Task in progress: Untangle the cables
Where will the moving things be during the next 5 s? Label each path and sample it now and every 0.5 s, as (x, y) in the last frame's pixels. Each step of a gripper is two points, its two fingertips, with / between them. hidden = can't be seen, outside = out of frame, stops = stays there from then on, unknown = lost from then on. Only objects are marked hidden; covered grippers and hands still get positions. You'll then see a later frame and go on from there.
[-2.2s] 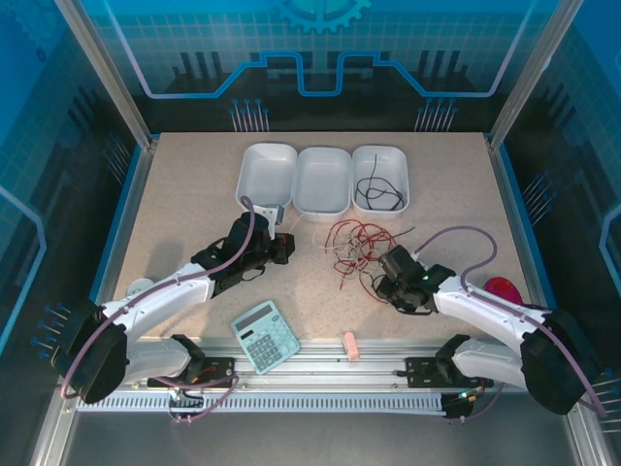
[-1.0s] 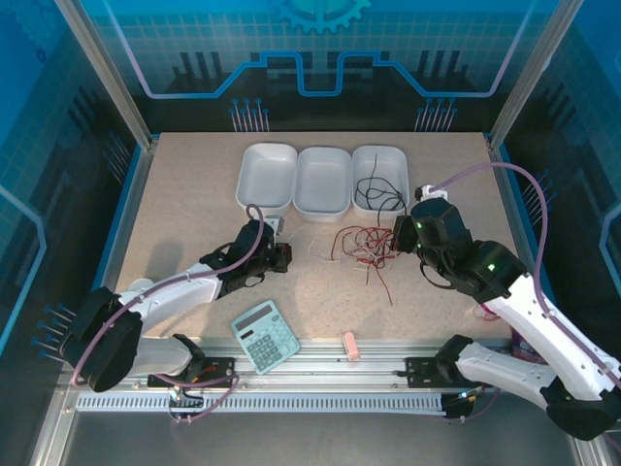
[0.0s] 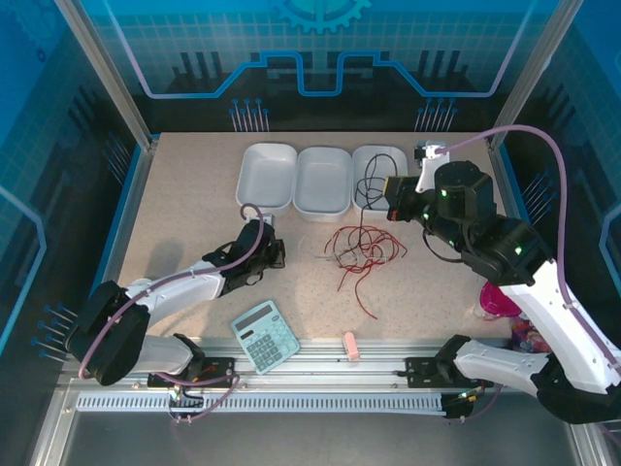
black cable: (369, 199) (377, 170) (385, 136) (388, 120) (390, 137) (382, 164) (376, 183) stops
robot's left gripper: (279, 248)/(280, 248) (274, 248)/(277, 248) (268, 253)/(278, 252) (258, 251)/(288, 247) (254, 251)/(285, 248) stops
robot's right gripper: (389, 180)/(390, 180) (394, 148)/(394, 148) (414, 116)/(415, 116) (413, 91)/(414, 91) (410, 97)/(410, 97) (407, 129)/(408, 129) (383, 162)/(384, 162) (381, 174)/(382, 174) (386, 175)/(391, 175) (382, 169)/(401, 170) (381, 174)/(416, 177)

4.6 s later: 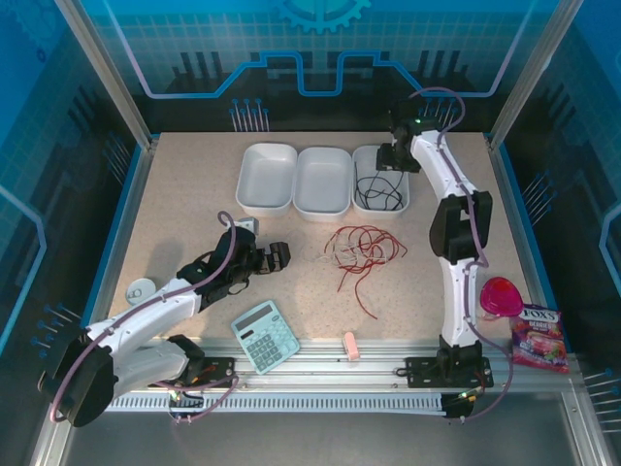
white cable: (332, 252) (332, 252) (332, 252) (332, 252) (332, 252) (332, 252) (332, 252) (332, 245) (331, 236) (327, 219) (316, 191)
white cable: (356, 253) (356, 253) (356, 253) (356, 253) (356, 253) (356, 253) (356, 253) (356, 253) (355, 253) (352, 250) (339, 244)
white cable: (348, 252) (348, 252) (348, 252) (348, 252) (348, 252) (348, 252) (348, 252) (348, 252) (348, 252) (344, 247) (329, 237)
robot's left gripper: (252, 253)/(283, 249) (253, 253)/(284, 249) (269, 246)/(300, 245) (313, 238)/(340, 247) (319, 249)/(333, 254) (317, 256)/(329, 260) (323, 262)/(323, 262) (324, 242)/(324, 242) (321, 221)/(322, 221) (317, 206)/(317, 206) (312, 166)/(312, 166)
robot's right gripper: (383, 168)/(404, 169) (382, 180)/(418, 183) (397, 216)/(434, 224) (407, 240)/(442, 252) (402, 243)/(437, 257) (399, 243)/(433, 256) (398, 242)/(432, 256) (397, 242)/(431, 256) (395, 242)/(428, 255) (392, 243)/(425, 257) (388, 244)/(421, 257)

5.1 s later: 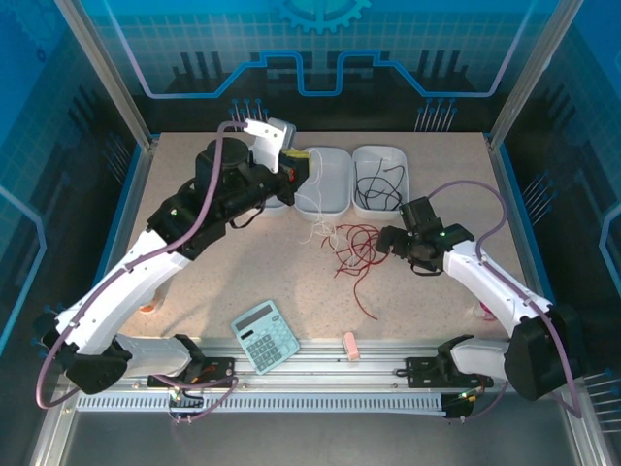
white cable: (313, 185) (309, 166) (309, 167) (305, 157) (282, 132) (273, 118) (274, 127) (280, 128) (288, 130) stops
white cable: (336, 243) (325, 237) (323, 233) (331, 223) (337, 223) (334, 213) (300, 225) (295, 214) stops
white cable: (325, 234) (316, 231) (313, 227) (322, 212) (330, 209) (325, 197) (288, 208) (289, 197) (295, 203) stops
robot's left gripper: (309, 158)/(310, 158) (303, 135)/(304, 135) (305, 137)/(305, 137) (294, 128)/(294, 129) (254, 92)/(254, 92) (246, 77)/(247, 77) (262, 84)/(262, 84) (268, 91)/(269, 91) (274, 93)/(274, 93) stops
robot's right gripper: (385, 244)/(418, 256) (341, 234)/(370, 230) (323, 232)/(342, 224) (333, 229)/(337, 228) (359, 254)/(360, 254) (360, 251)/(362, 251) (342, 246)/(361, 239) (314, 237)/(327, 235) (299, 230)/(308, 229) (290, 222)/(298, 222) (293, 225)/(293, 225)

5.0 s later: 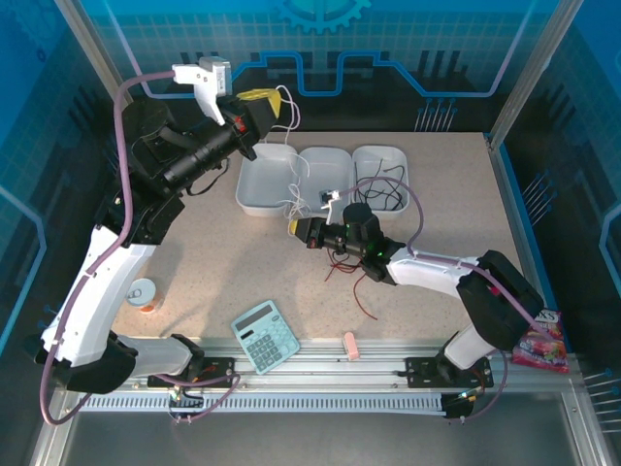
white cable: (290, 131) (233, 104) (197, 91) (244, 121) (264, 132) (269, 155) (269, 173) (269, 183) stops
white cable: (295, 216) (324, 243) (368, 241) (374, 231) (376, 231) (376, 231) (376, 231) (375, 231) (375, 230) (374, 228) (369, 220)
white cable: (295, 202) (305, 233) (321, 268) stops
robot's left gripper: (276, 94)/(276, 94) (207, 59)/(207, 59) (179, 53)/(179, 53) (234, 88)/(234, 88) (258, 106)/(259, 106) (262, 122)/(263, 122) (266, 142)/(270, 141) (260, 147)/(277, 142) (250, 159)/(282, 154) (269, 206)/(299, 208) (294, 233)/(321, 243)
robot's right gripper: (292, 225)/(293, 225) (332, 262)/(333, 262) (366, 265)/(367, 265) (367, 254)/(368, 254) (371, 253)/(372, 253) (372, 254)/(373, 255) (373, 254)/(374, 254) (373, 252)/(374, 252) (373, 251)/(374, 252) (374, 250)/(374, 251) (369, 243)/(370, 243)

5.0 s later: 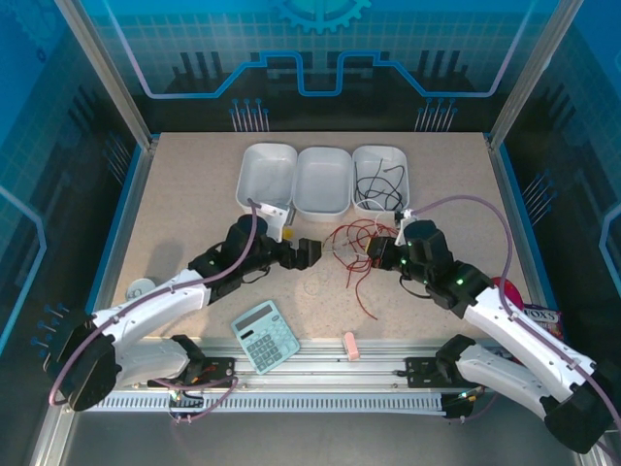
white cable: (369, 220) (359, 210) (353, 206) (340, 200) (318, 184) (297, 168) (281, 163) (275, 172) (272, 176) stops
robot's left gripper: (293, 233)/(321, 243) (317, 239)/(339, 258) (330, 234)/(344, 253) (344, 234)/(347, 238) (337, 226)/(337, 226) (307, 186)/(307, 186) (290, 150)/(290, 150) (280, 161)/(280, 161) (277, 158)/(281, 156) (274, 160)/(284, 156) (261, 163)/(286, 157)
robot's right gripper: (369, 243)/(370, 243) (361, 226)/(362, 226) (353, 225)/(353, 225) (350, 225)/(350, 225) (347, 224)/(355, 225) (345, 227)/(372, 230) (349, 231)/(379, 236) (353, 233)/(384, 238) (353, 234)/(384, 239) (353, 234)/(384, 240) (358, 242)/(390, 250)

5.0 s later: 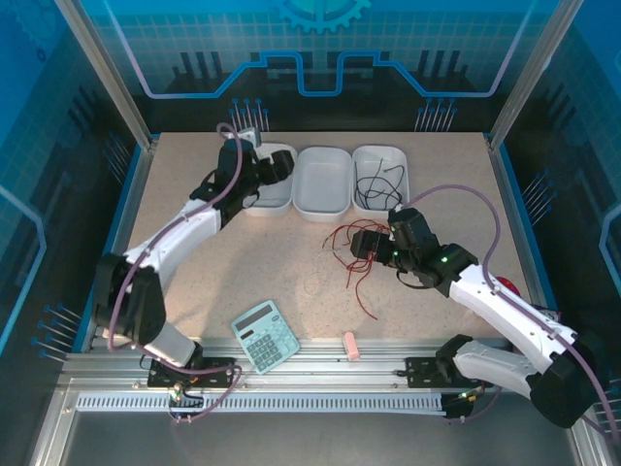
white cable: (321, 268) (321, 268) (321, 268) (321, 268) (321, 268) (321, 268) (304, 245) (288, 224) (274, 205) (263, 189) (263, 189)
robot's left gripper: (261, 164)/(287, 158) (280, 231)/(313, 237) (288, 258)/(320, 268) (301, 266)/(329, 278) (306, 257)/(326, 266) (318, 258)/(318, 258) (301, 224)/(301, 224) (266, 168)/(266, 168) (261, 155)/(261, 155) (259, 166)/(264, 166) (244, 166)/(266, 163)
robot's right gripper: (358, 243)/(390, 250) (360, 250)/(393, 257) (363, 254)/(397, 263) (368, 258)/(402, 266) (369, 258)/(402, 267) (369, 258)/(403, 267) (368, 257)/(402, 267) (365, 257)/(398, 267) stops

